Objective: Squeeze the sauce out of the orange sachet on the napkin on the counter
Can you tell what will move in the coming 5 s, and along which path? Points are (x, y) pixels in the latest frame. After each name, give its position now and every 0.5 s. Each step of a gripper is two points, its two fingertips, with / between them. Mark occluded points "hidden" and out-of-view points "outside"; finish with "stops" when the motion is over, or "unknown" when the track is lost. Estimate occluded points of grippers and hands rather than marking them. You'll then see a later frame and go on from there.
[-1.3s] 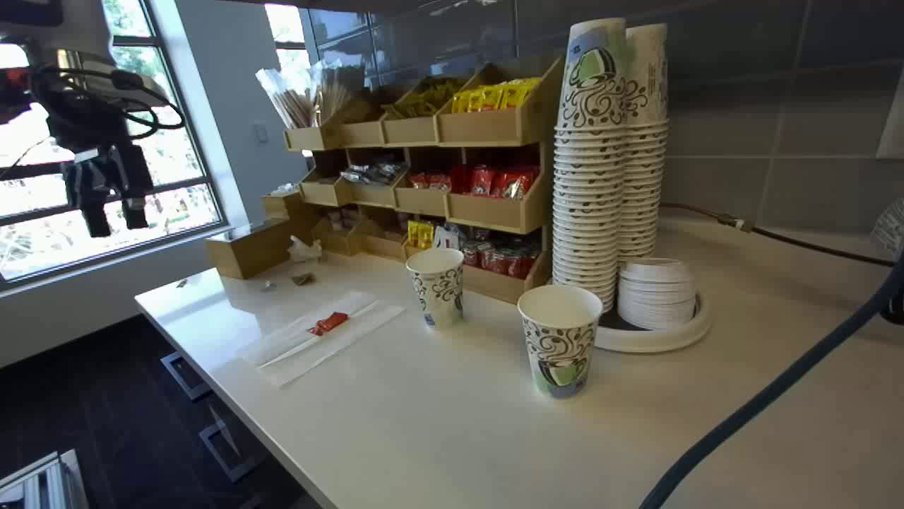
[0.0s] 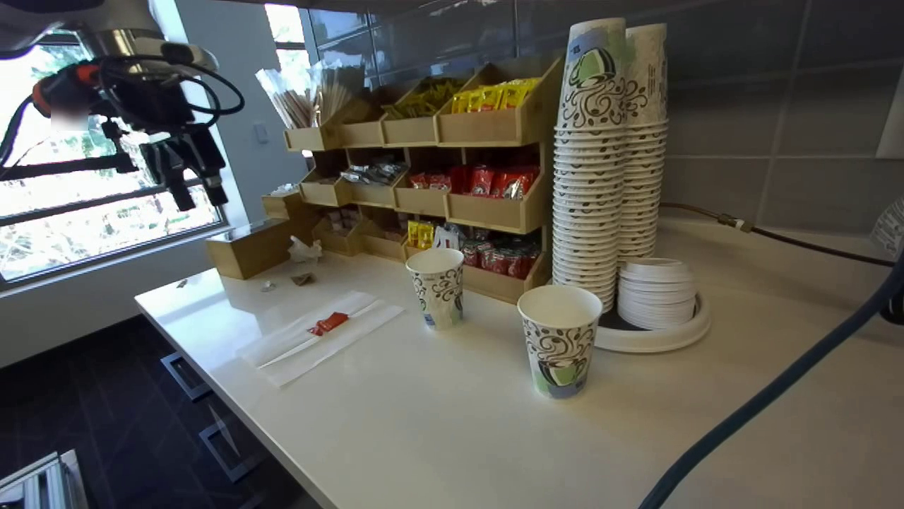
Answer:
gripper: (219, 205)/(191, 210) (273, 223)/(245, 222) (282, 237)/(254, 234) (285, 246)/(260, 242) (300, 268)/(279, 259) (308, 282)/(299, 277) (312, 293)/(312, 293) (318, 303)/(317, 302) (322, 310)/(322, 310) (329, 316)/(329, 316) (334, 319)/(334, 318)

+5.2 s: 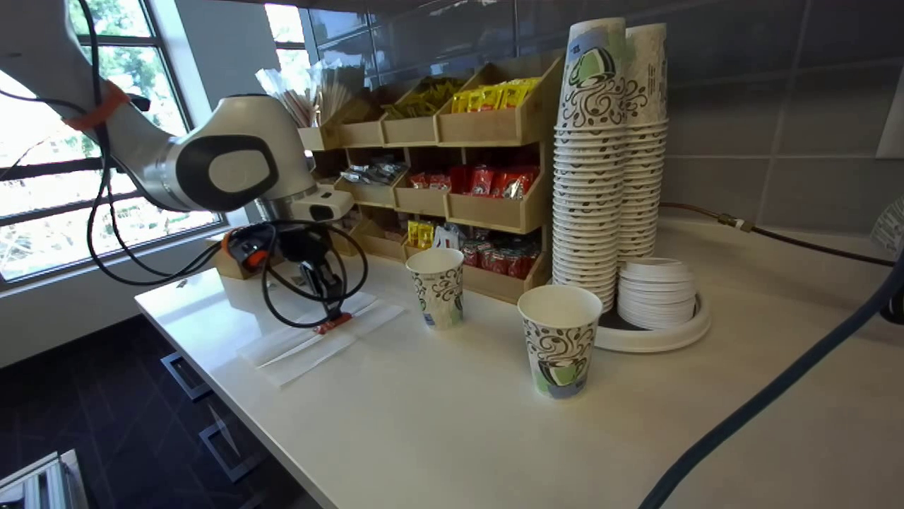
gripper: (336, 319)/(335, 319) (337, 321)/(337, 321) (339, 322)/(338, 322) (339, 321)/(339, 321) (345, 313)/(345, 313) (348, 306)/(347, 306) (353, 301)/(342, 294) (353, 285)/(332, 274) (341, 266)/(317, 257) (318, 251)/(293, 243) (314, 246)/(290, 239)

